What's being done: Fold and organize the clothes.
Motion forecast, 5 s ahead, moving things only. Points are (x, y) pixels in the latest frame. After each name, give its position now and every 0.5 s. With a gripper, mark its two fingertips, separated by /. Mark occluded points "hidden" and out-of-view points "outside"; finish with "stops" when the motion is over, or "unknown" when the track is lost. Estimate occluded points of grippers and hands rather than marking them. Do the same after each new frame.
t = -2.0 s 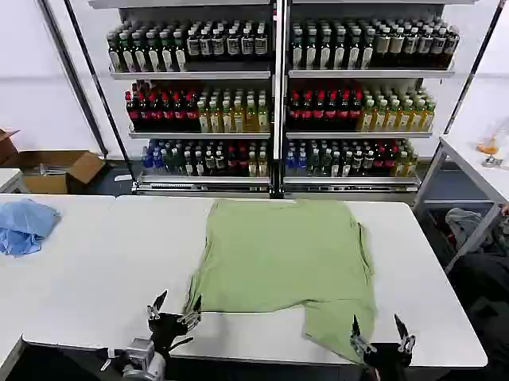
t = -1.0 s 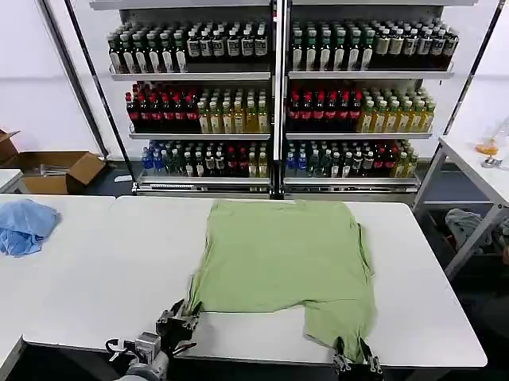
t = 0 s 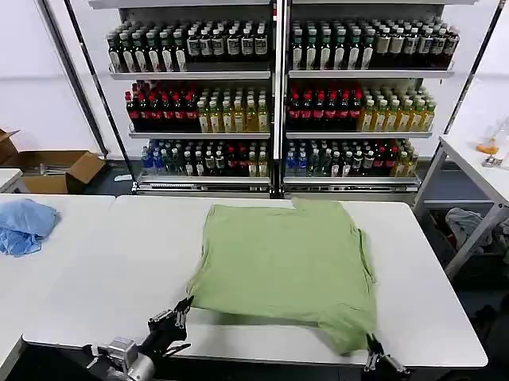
green polo shirt: (286, 267) (288, 257) (288, 252) (288, 250) (288, 250) (288, 250) (288, 250) (288, 253) (288, 264) (287, 281) (285, 287)
robot's left gripper: (192, 292)/(193, 292) (195, 280)/(196, 280) (203, 270)/(203, 271) (194, 264)/(218, 269) (190, 267)/(215, 271) (205, 274)/(209, 275) (208, 277)/(208, 277) (206, 280)/(207, 280) (203, 297)/(204, 298) (183, 317)/(211, 324) (168, 294)/(196, 299)
robot's right gripper: (380, 317)/(380, 317) (378, 285)/(378, 285) (371, 261)/(371, 261) (352, 259)/(381, 254) (364, 271)/(395, 269) (363, 285)/(387, 286) (362, 289)/(362, 289) (366, 293)/(366, 293) (369, 311)/(369, 311) (358, 326)/(390, 323) (362, 292)/(394, 290)

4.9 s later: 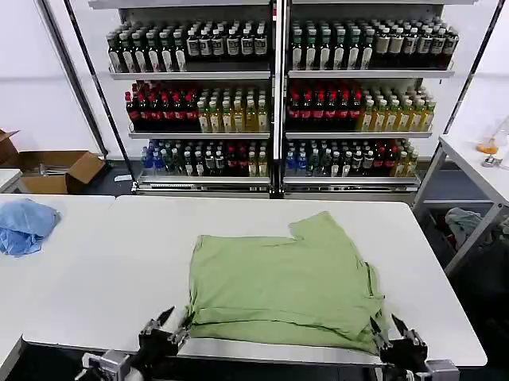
green polo shirt: (285, 287) (285, 287) (285, 287) (285, 287) (285, 287) (285, 287) (285, 287) (284, 286) (284, 296) (285, 304) (285, 307)
robot's left gripper: (170, 300)/(198, 307) (174, 263)/(200, 267) (189, 240)/(213, 243) (195, 232)/(217, 234) (207, 237)/(208, 237) (210, 240)/(211, 240) (210, 235)/(211, 235) (206, 230)/(207, 230) (200, 248)/(201, 248) (199, 268)/(200, 268) (185, 271)/(210, 274)
robot's right gripper: (363, 301)/(395, 298) (349, 259)/(378, 258) (334, 232)/(359, 232) (326, 226)/(349, 226) (330, 225)/(330, 225) (326, 228)/(326, 228) (329, 218)/(329, 218) (339, 210)/(339, 210) (355, 231)/(355, 231) (364, 273)/(364, 273) (351, 288)/(380, 289)

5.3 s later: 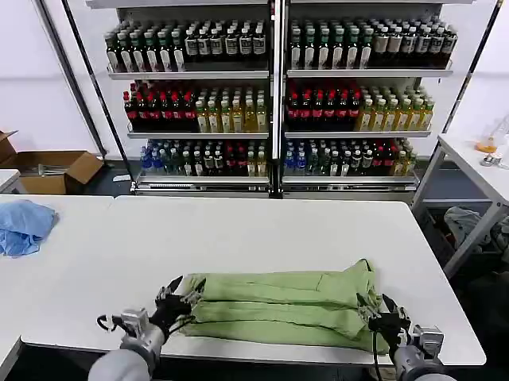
green polo shirt: (285, 307) (285, 307) (285, 307) (266, 307) (242, 307) (182, 305) (205, 304) (221, 306) (225, 308) stops
robot's left gripper: (183, 278)/(210, 280) (180, 288)/(208, 287) (195, 295)/(196, 295) (191, 295)/(192, 295) (142, 288)/(143, 287) (88, 265)/(89, 265) (170, 249)/(171, 249) (244, 272)/(246, 272) (258, 289)/(283, 293) (200, 273)/(226, 272) (172, 285)/(197, 280)
robot's right gripper: (354, 293)/(384, 294) (355, 298)/(385, 299) (357, 297)/(387, 298) (358, 295)/(389, 296) (358, 292)/(388, 293) (358, 292)/(388, 293) (362, 295)/(392, 296) stops

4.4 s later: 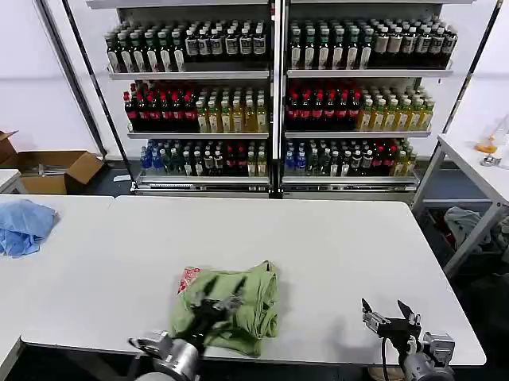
green polo shirt: (227, 308) (227, 308) (227, 308) (227, 308) (213, 301) (126, 273) (132, 274) (192, 276) (224, 280) (231, 282) (232, 282)
robot's left gripper: (218, 275)/(243, 275) (171, 281)/(196, 277) (192, 289)/(193, 289) (193, 288)/(194, 288) (186, 280)/(187, 279) (98, 234)/(99, 234) (163, 251)/(164, 251) (241, 281)/(242, 282) (261, 264)/(288, 275) (234, 275)/(263, 281) (189, 278)/(219, 279)
robot's right gripper: (362, 295)/(393, 297) (362, 295)/(392, 296) (363, 295)/(394, 297) (363, 294)/(394, 296) (365, 293)/(396, 295) (362, 290)/(392, 292) (366, 291)/(397, 293) (367, 292)/(399, 294) (356, 286)/(387, 287) (315, 278)/(342, 279) (273, 275)/(298, 277)

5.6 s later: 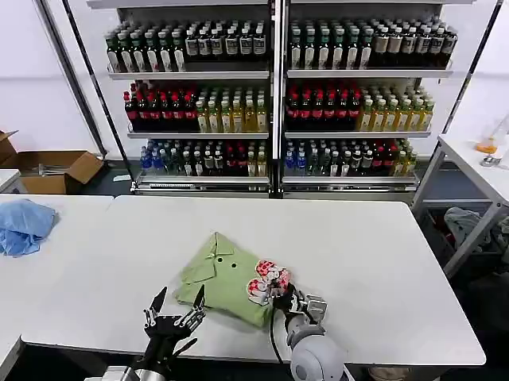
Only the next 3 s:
green polo shirt: (231, 281) (246, 277) (268, 266) (280, 261) stops
robot's left gripper: (172, 286)/(203, 284) (169, 289)/(201, 287) (170, 290)/(201, 288) (173, 291)/(204, 289) (172, 285)/(203, 284) (168, 280)/(199, 279) (161, 274)/(193, 273)
robot's right gripper: (278, 282)/(278, 282) (290, 277)/(290, 277) (312, 249)/(312, 249) (305, 229)/(329, 225) (322, 233)/(348, 228) (334, 249)/(364, 246) (343, 262)/(376, 259)

